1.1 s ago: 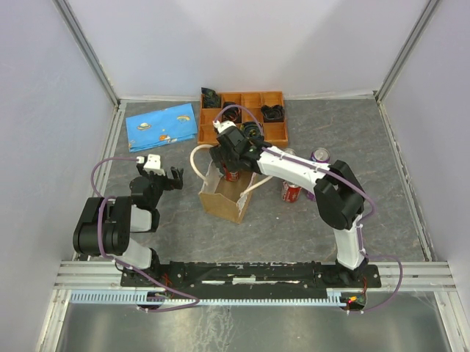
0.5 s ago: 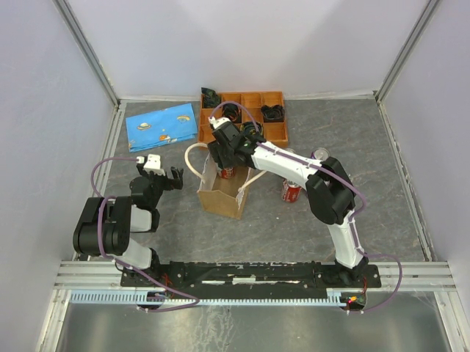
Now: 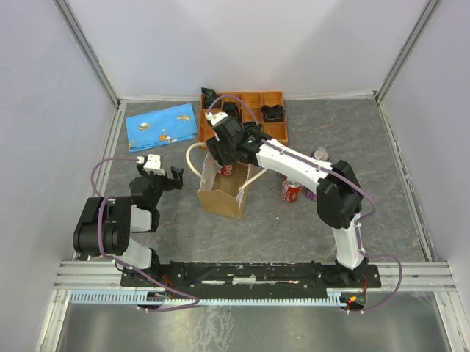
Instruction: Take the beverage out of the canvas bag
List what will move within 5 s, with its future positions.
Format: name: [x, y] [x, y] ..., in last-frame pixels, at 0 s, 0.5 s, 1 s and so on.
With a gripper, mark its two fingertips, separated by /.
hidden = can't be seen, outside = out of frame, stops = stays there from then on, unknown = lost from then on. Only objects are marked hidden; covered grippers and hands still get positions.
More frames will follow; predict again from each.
red cola can: [226, 164] [244, 122] hidden hidden [269, 180] stops
robot's right gripper: [218, 161]/[233, 153] [238, 120]/[258, 111] [293, 138]/[313, 134] [280, 156]/[299, 150] [264, 177]/[280, 171] [265, 182]/[281, 176] [263, 182]/[283, 175] [266, 177]/[289, 169] [307, 143]/[337, 143] [381, 140]/[407, 156] [381, 150]/[403, 167]

